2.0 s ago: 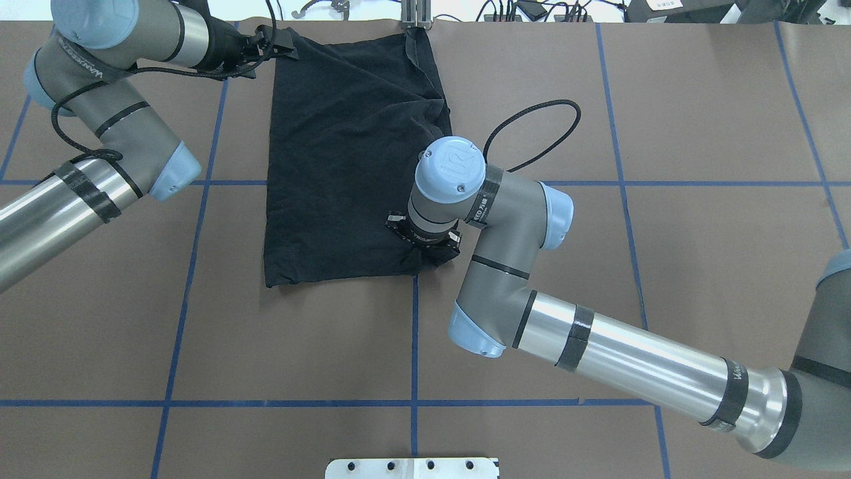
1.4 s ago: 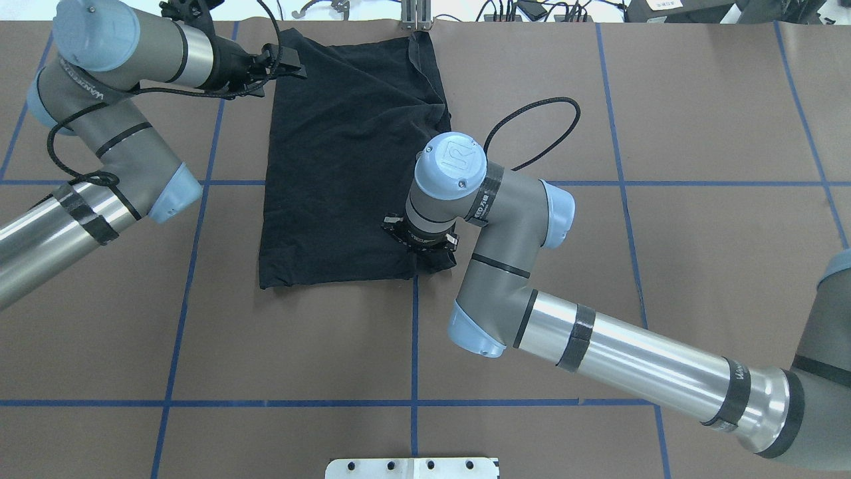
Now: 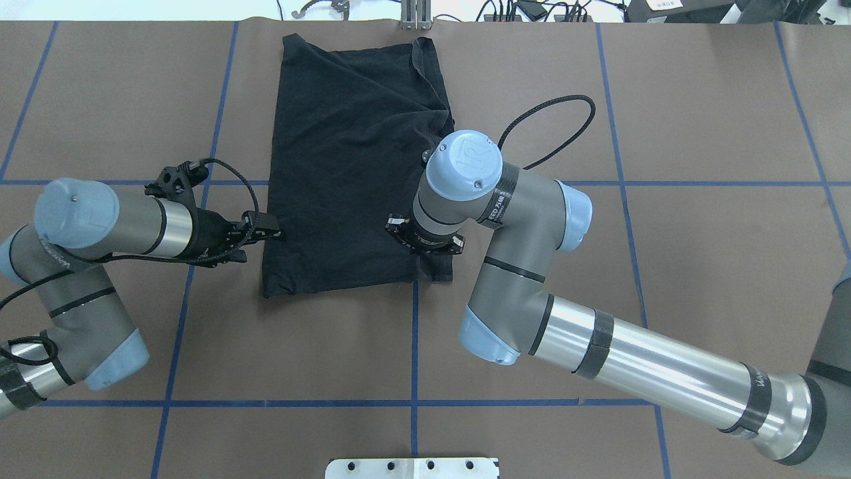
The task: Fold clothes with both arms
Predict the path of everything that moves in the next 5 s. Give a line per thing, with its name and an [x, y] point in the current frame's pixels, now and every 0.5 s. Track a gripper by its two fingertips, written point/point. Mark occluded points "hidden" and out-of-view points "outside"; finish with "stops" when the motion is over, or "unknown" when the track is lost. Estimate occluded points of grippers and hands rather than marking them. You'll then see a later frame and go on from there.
black garment with white logo: [358, 165] [363, 169] [369, 172] [390, 186] [409, 223] [398, 267] [407, 235] [412, 214] [410, 209] [409, 204] [408, 199]
robot's left gripper: [256, 271]/[293, 252] [268, 283]/[300, 267] [289, 286]/[290, 285] [305, 283]/[306, 283] [312, 326]/[313, 325] [297, 376]/[298, 375] [320, 297]/[321, 296] [333, 182]/[334, 181] [317, 143]/[317, 142] [320, 135]/[320, 134] [314, 137]/[335, 121]
robot's right gripper: [415, 250]/[417, 250] [416, 247]/[418, 248] [419, 249]/[422, 250] [457, 278]/[459, 279] [465, 339]/[468, 340] [462, 345]/[464, 346] [473, 275]/[476, 276] [466, 209]/[468, 210] [465, 176]/[467, 177] [469, 169]/[471, 170] [456, 153]/[481, 167]

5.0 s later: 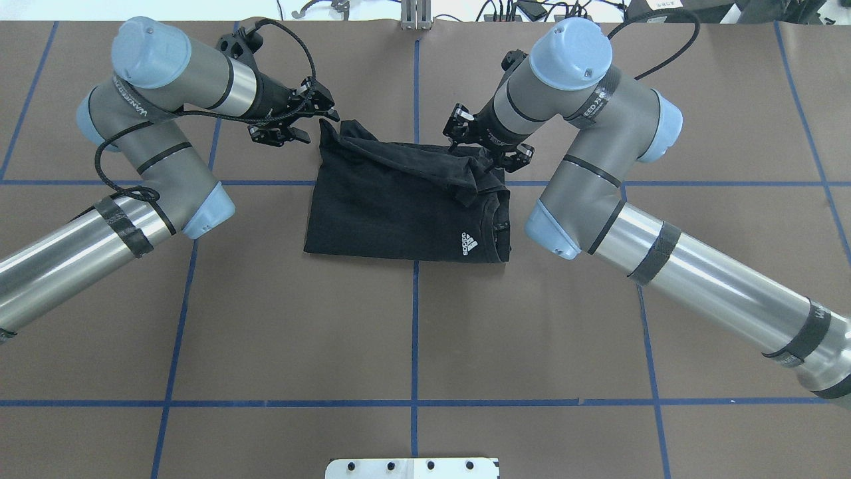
robot's left gripper: [313, 137]/[336, 120] [299, 138]/[335, 112] [257, 146]/[294, 123] [227, 150]/[263, 127] [219, 152]/[255, 129] [219, 152]/[255, 129] [219, 150]/[255, 127] [215, 146]/[251, 123] [170, 137]/[207, 120] [100, 128]/[141, 120] outside/[49, 107]
robot's right gripper: [455, 150]/[483, 166] [447, 141]/[489, 166] [416, 186]/[460, 206] [402, 207]/[449, 217] [403, 205]/[441, 209] [434, 187]/[436, 187] [457, 145]/[457, 145] [500, 97]/[500, 97] [541, 89]/[555, 89] [622, 107]/[674, 100] [743, 127]/[795, 115]

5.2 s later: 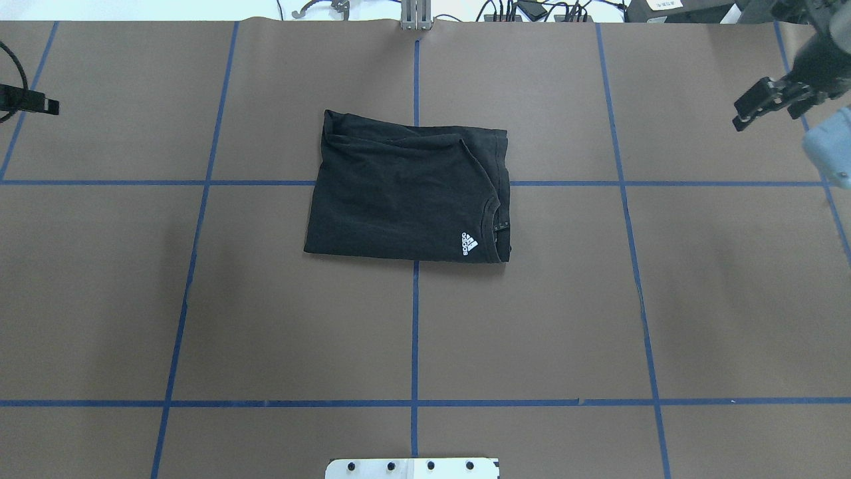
robot's left gripper: outside/[1, 104] outside outside outside outside outside stops
robot's right gripper: [783, 130]/[833, 119] [845, 148]/outside outside outside outside outside outside outside outside stops

